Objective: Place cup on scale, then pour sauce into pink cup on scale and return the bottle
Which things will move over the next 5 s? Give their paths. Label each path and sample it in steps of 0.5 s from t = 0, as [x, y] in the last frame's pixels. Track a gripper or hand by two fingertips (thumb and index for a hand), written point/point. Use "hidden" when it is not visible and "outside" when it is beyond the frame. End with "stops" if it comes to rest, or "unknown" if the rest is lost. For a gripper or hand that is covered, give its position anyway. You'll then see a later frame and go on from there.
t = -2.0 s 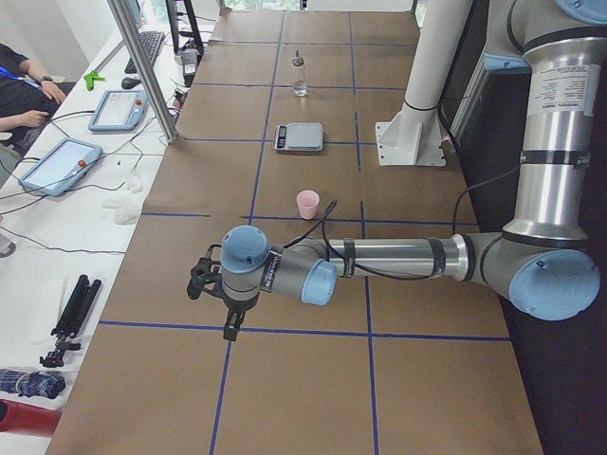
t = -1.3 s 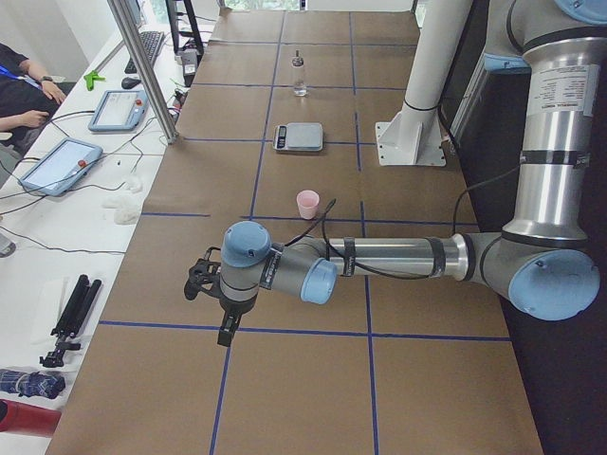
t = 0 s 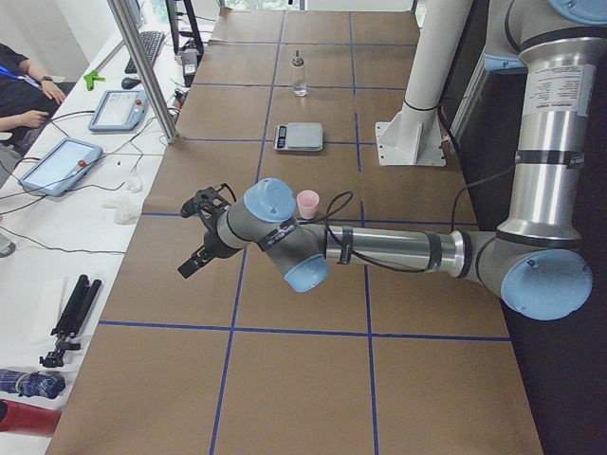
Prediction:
pink cup: [307, 204] [307, 204] [307, 204] [307, 204] [307, 204] [306, 205] [304, 173] [300, 142] [295, 122] stops
left gripper: [181, 276]/[188, 264] [230, 250]/[235, 240] [278, 225]/[282, 217] [287, 222]/[290, 214] [298, 217]/[298, 210] [308, 213]/[307, 206] [304, 178]/[304, 172] [298, 145]/[299, 139] [294, 123]/[295, 119] stops

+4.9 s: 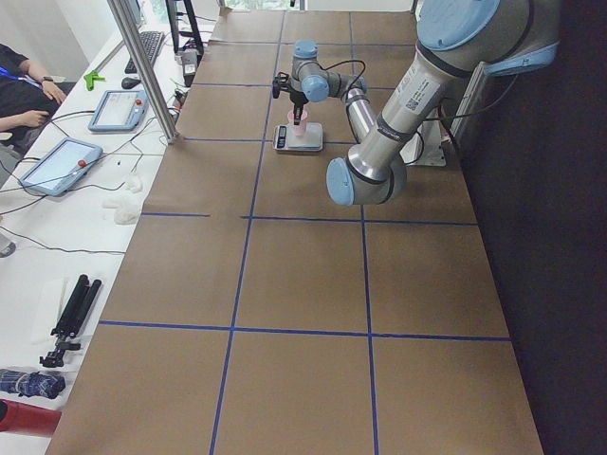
left gripper: [297, 125]/[298, 120] [298, 128]/[299, 122] [299, 132]/[299, 124] [292, 136]/[293, 128] [274, 173]/[276, 165] [250, 237]/[251, 227] [241, 276]/[243, 265] [247, 294]/[249, 282] [252, 311]/[255, 299] [254, 318]/[257, 305] [254, 318]/[257, 305]
right gripper: outside outside outside outside outside [303, 25]/[303, 19] [305, 35]/[304, 28] [308, 54]/[307, 46] [311, 74]/[310, 64] [310, 81]/[309, 71] [306, 82]/[305, 72]

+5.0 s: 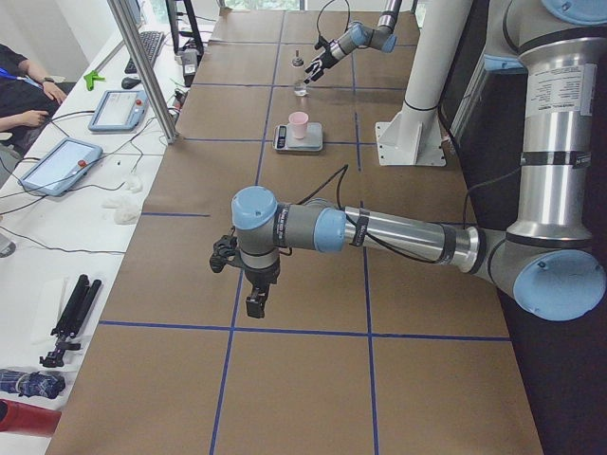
left gripper: [254, 318]/[257, 305] [255, 318]/[258, 306] [255, 318]/[258, 306] [255, 318]/[258, 306] [256, 319]/[259, 307] [257, 320]/[260, 307] [258, 320]/[261, 308] [258, 320]/[261, 308] [258, 320]/[261, 308] [258, 321]/[261, 309] [265, 331]/[267, 318]
right gripper: [305, 82]/[304, 72] [302, 81]/[300, 71] [301, 81]/[299, 70] [300, 80]/[298, 69] [299, 79]/[297, 69] [297, 79]/[296, 69] [296, 79]/[295, 69] [294, 77]/[293, 69] [292, 76]/[292, 69] stops
human hand on the left: [46, 114]/[48, 118] [46, 114]/[48, 118] [46, 114]/[48, 118] [46, 114]/[48, 118] [46, 114]/[48, 118] [46, 114]/[48, 118] [46, 114]/[48, 118] [46, 114]/[48, 118] [46, 114]/[48, 118] [46, 113]/[48, 118] [46, 101]/[50, 105]
human hand on the right: [50, 98]/[61, 103] [50, 98]/[61, 103] [50, 98]/[61, 103] [50, 98]/[61, 103] [50, 98]/[61, 103] [50, 98]/[61, 103] [50, 98]/[61, 103] [51, 98]/[61, 103] [51, 98]/[61, 103] [50, 98]/[60, 103] [33, 90]/[42, 94]

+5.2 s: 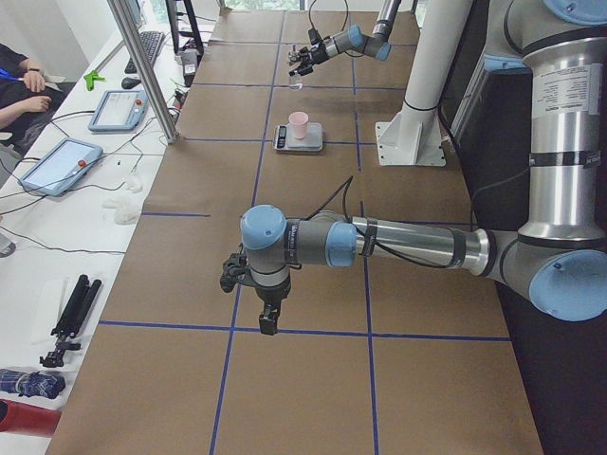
clear glass sauce bottle: [295, 69] [290, 71] [286, 72] [282, 74] [285, 79] [288, 81] [289, 79] stops
left gripper: [267, 335]/[269, 321] [269, 339]/[271, 326] [270, 344]/[272, 331] [271, 348]/[273, 335] [272, 349]/[274, 336] stops
right gripper: [289, 74]/[289, 65] [285, 77]/[286, 66] [281, 79]/[283, 66] [279, 82]/[280, 67] [284, 87]/[282, 71] [288, 89]/[283, 74] [289, 86]/[285, 74] stops
human hand on the left: [46, 97]/[50, 100] [44, 87]/[48, 92] [42, 78]/[46, 84] [40, 70]/[44, 77] outside outside outside outside outside outside outside

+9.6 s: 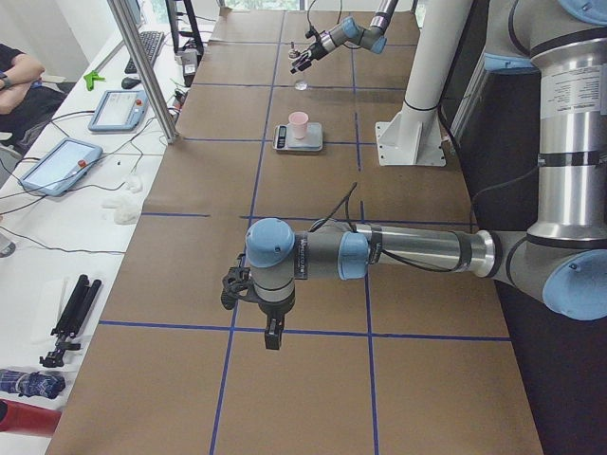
right gripper: [291, 72]/[292, 64] [291, 72]/[292, 65] [290, 72]/[291, 65] [291, 73]/[292, 67] [292, 76]/[293, 68] [293, 77]/[293, 69] [293, 77]/[294, 68] [297, 79]/[296, 68] [303, 83]/[302, 71] [309, 86]/[307, 73] [311, 74]/[308, 61]

